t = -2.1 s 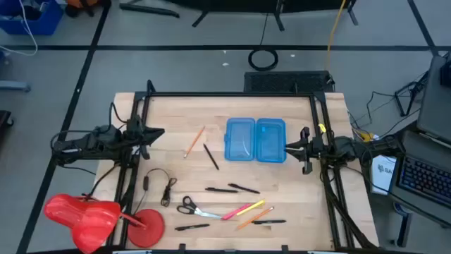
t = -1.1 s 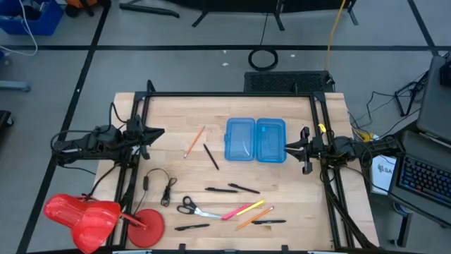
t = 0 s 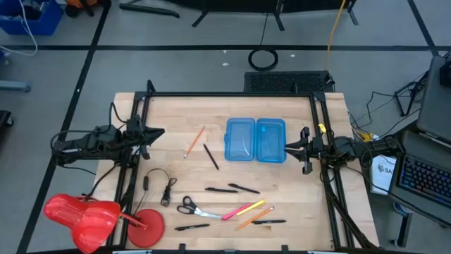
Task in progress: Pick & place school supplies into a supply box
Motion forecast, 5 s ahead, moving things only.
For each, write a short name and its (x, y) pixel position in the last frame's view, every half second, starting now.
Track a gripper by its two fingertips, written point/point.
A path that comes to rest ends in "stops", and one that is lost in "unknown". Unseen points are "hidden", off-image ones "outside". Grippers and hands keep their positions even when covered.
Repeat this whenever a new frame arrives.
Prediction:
robot's left gripper: (165, 129)/(165, 131) (165, 129)/(165, 131) (165, 129)/(165, 131) (165, 129)/(165, 130) (159, 120)/(159, 121) (168, 133)/(168, 135) (176, 134)/(176, 135) stops
robot's right gripper: (284, 150)/(284, 147) (288, 146)/(288, 143) (290, 144)/(289, 142) (283, 151)/(282, 148) (270, 159)/(270, 156) (260, 172)/(260, 169) (244, 181)/(244, 178) (246, 185)/(247, 178) (244, 194)/(244, 183) stops

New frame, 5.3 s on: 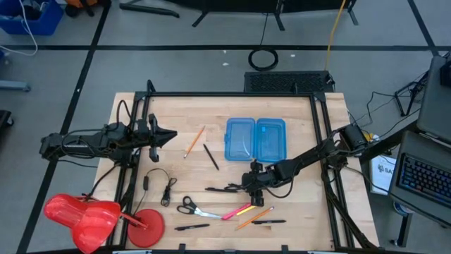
black pen: (244, 188) (243, 188) (239, 186) (239, 185) (239, 183) (241, 179) (246, 170) (256, 150) (266, 142) (272, 139) (272, 140)
robot's right gripper: (246, 191)/(247, 184) (246, 189)/(247, 185) (247, 187)/(247, 186) (246, 186)/(246, 186) (245, 185)/(245, 184) (244, 184)/(244, 183) (246, 173)/(246, 172) (259, 151)/(259, 150) (268, 141)/(269, 140) (273, 140)/(273, 140) (272, 141)/(274, 139)

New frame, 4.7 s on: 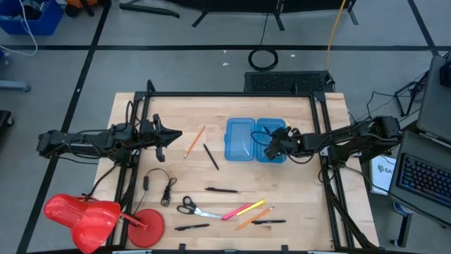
robot's left gripper: (182, 132)/(182, 133) (182, 132)/(182, 133) (182, 132)/(182, 133) (191, 143)/(191, 145) (201, 150)/(201, 153) (208, 163)/(208, 170) (220, 173)/(219, 181) (223, 185)/(221, 192) stops
robot's right gripper: (272, 140)/(273, 139) (272, 141)/(274, 139) (263, 143)/(265, 141) (254, 147)/(255, 145) stops

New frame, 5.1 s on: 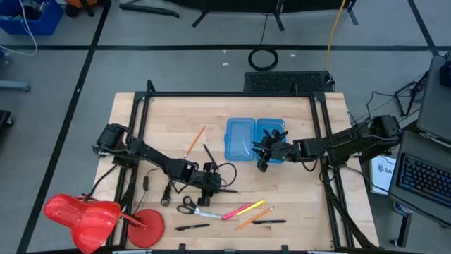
black pen: (221, 190) (221, 190) (221, 187) (222, 188) (222, 183) (228, 173) (236, 161) (247, 147) (254, 138) (259, 129) (266, 129)
robot's left gripper: (219, 185)/(218, 192) (220, 184)/(220, 192) (220, 187)/(220, 188) (221, 186)/(221, 187) (224, 181)/(223, 182) (229, 171)/(229, 172) (238, 158)/(238, 159) (248, 144)/(248, 145) (254, 130)/(254, 131) (260, 124)/(260, 124) (269, 128)/(269, 128)
robot's right gripper: (251, 148)/(253, 145) (251, 148)/(253, 145) (251, 148)/(253, 145) (251, 148)/(253, 145) (252, 148)/(253, 145) (253, 147)/(254, 144) (256, 151)/(257, 147) (260, 149)/(260, 145) (265, 146)/(266, 143) stops

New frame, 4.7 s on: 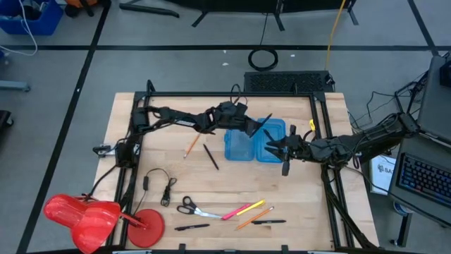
black pen: (261, 126) (269, 132) (269, 133) (274, 138) (279, 143) (281, 146) stops
robot's left gripper: (262, 124)/(262, 124) (269, 130)/(270, 130) (269, 131)/(269, 131) (268, 130)/(269, 131) (268, 131)/(270, 133) (266, 142)/(267, 145) (249, 147)/(250, 151) (243, 164)/(243, 169) (233, 176)/(233, 180) (228, 174)/(228, 179) (225, 169)/(225, 173)
robot's right gripper: (265, 147)/(266, 143) (265, 147)/(266, 143) (265, 147)/(266, 143) (265, 147)/(266, 143) (265, 146)/(266, 143) (265, 150)/(265, 146) (265, 151)/(266, 147) (265, 160)/(265, 157) (263, 170)/(263, 167) (261, 179)/(261, 176) (267, 202)/(267, 201)

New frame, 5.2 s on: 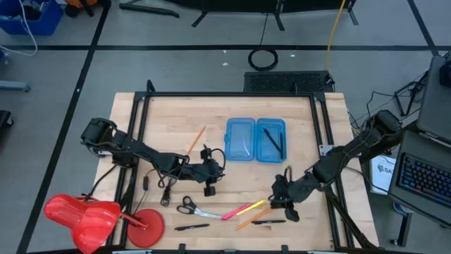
black pen: (269, 222) (269, 222) (269, 222) (269, 222) (269, 222) (268, 223) (268, 224) (268, 220) (269, 211) (266, 196) (263, 177)
robot's right gripper: (271, 208)/(270, 206) (275, 219)/(274, 214) (273, 225)/(272, 219) (272, 226)/(271, 220) (273, 227)/(272, 222) (273, 226)/(272, 221) (272, 224)/(272, 223) (268, 219)/(268, 218) (269, 215)/(269, 214) (265, 196)/(265, 195) (263, 172)/(263, 171)

